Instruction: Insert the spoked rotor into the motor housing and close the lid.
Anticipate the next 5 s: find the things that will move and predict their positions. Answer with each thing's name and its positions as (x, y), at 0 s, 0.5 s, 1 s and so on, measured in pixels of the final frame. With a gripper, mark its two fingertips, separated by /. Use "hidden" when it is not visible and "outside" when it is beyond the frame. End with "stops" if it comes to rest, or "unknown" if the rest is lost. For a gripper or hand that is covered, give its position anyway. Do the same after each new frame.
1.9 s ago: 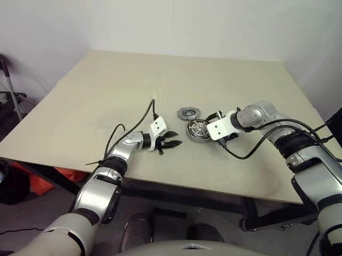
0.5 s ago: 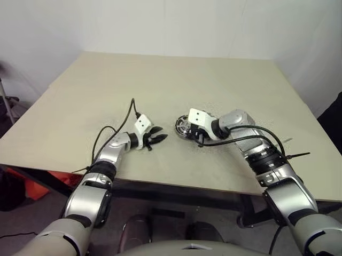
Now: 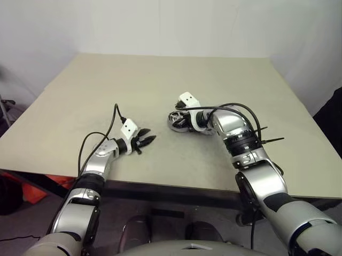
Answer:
round gray motor lid: (204, 125) (203, 131) (203, 133) (205, 132) (205, 133) (205, 133) (203, 132) (193, 126) (177, 120) stops
left gripper: (151, 130)/(157, 136) (151, 130)/(157, 136) (155, 129)/(160, 135) (162, 128)/(167, 135) (168, 130)/(173, 137) (167, 130)/(171, 137) (163, 127)/(167, 135) (163, 127)/(167, 135) (162, 127)/(166, 134) (158, 129)/(162, 136) (158, 128)/(162, 135)
right gripper: (180, 111)/(172, 125) (173, 113)/(167, 127) (170, 109)/(167, 111) (191, 133)/(191, 136) (206, 130)/(208, 139) (203, 130)/(206, 139) (203, 129)/(206, 139) (188, 113)/(193, 126) (169, 97)/(173, 112) (180, 109)/(165, 113) (181, 111)/(166, 117)

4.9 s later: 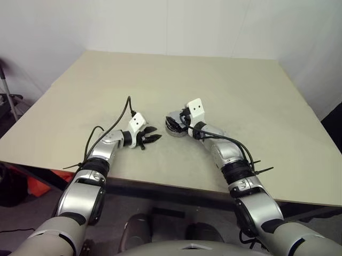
left gripper: (158, 129)/(162, 135) (158, 128)/(162, 135) (158, 128)/(162, 135) (158, 128)/(162, 135) (157, 128)/(161, 134) (157, 125)/(163, 130) (163, 115)/(167, 117) (161, 126)/(164, 127) (162, 109)/(165, 110) (169, 117)/(172, 118) (171, 115)/(174, 117)
right gripper: (180, 111)/(166, 117) (182, 112)/(169, 119) (183, 114)/(170, 122) (183, 114)/(170, 123) (182, 115)/(169, 123) (181, 115)/(168, 122) (180, 115)/(167, 122) (181, 115)/(168, 123) (182, 115)/(169, 123) (182, 115)/(169, 123) (195, 111)/(180, 116)

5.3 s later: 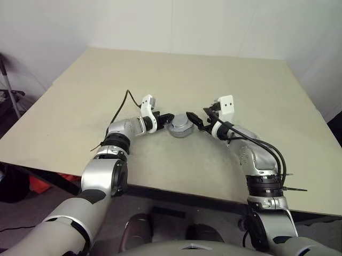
round motor housing with spoked rotor: (181, 127) (181, 128) (180, 128) (177, 127) (174, 126) (173, 122) (173, 110) (173, 98) (168, 96) (165, 99) (162, 102)
round gray motor lid: (181, 123) (182, 124) (180, 124) (178, 124) (174, 123) (173, 118) (173, 106) (173, 94) (168, 92) (165, 95) (162, 99)
left gripper: (172, 114)/(175, 116) (174, 115)/(177, 117) (173, 115)/(176, 117) (170, 115)/(173, 116) (167, 114)/(170, 116) (163, 111)/(165, 113) (155, 104)/(156, 108) (148, 98)/(146, 103) (156, 92)/(156, 100) (161, 92)/(160, 101) (167, 92)/(165, 101)
right gripper: (203, 108)/(186, 112) (202, 124)/(197, 128) (188, 121)/(198, 133) (180, 118)/(188, 131) (175, 116)/(183, 129) (174, 112)/(181, 126) (175, 102)/(180, 116) (176, 91)/(179, 107) (174, 87)/(176, 103) (171, 89)/(175, 104) (169, 90)/(174, 106)

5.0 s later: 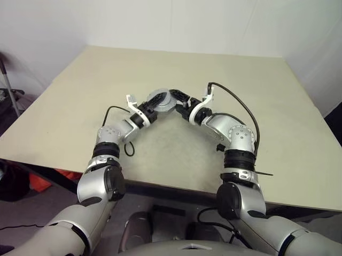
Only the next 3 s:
round motor housing with spoked rotor: (162, 102) (133, 110) (100, 114) (90, 118) (93, 117) stops
round gray motor lid: (162, 99) (133, 108) (100, 112) (90, 115) (93, 114) stops
left gripper: (167, 92)/(165, 101) (136, 100)/(136, 110) (100, 103)/(102, 114) (78, 103)/(80, 115) (85, 98)/(92, 111) (133, 102)/(148, 109) (151, 110)/(164, 121)
right gripper: (169, 90)/(174, 106) (185, 90)/(192, 110) (182, 95)/(190, 114) (176, 97)/(185, 116) (185, 99)/(184, 113) (211, 104)/(194, 111) (220, 108)/(204, 117)

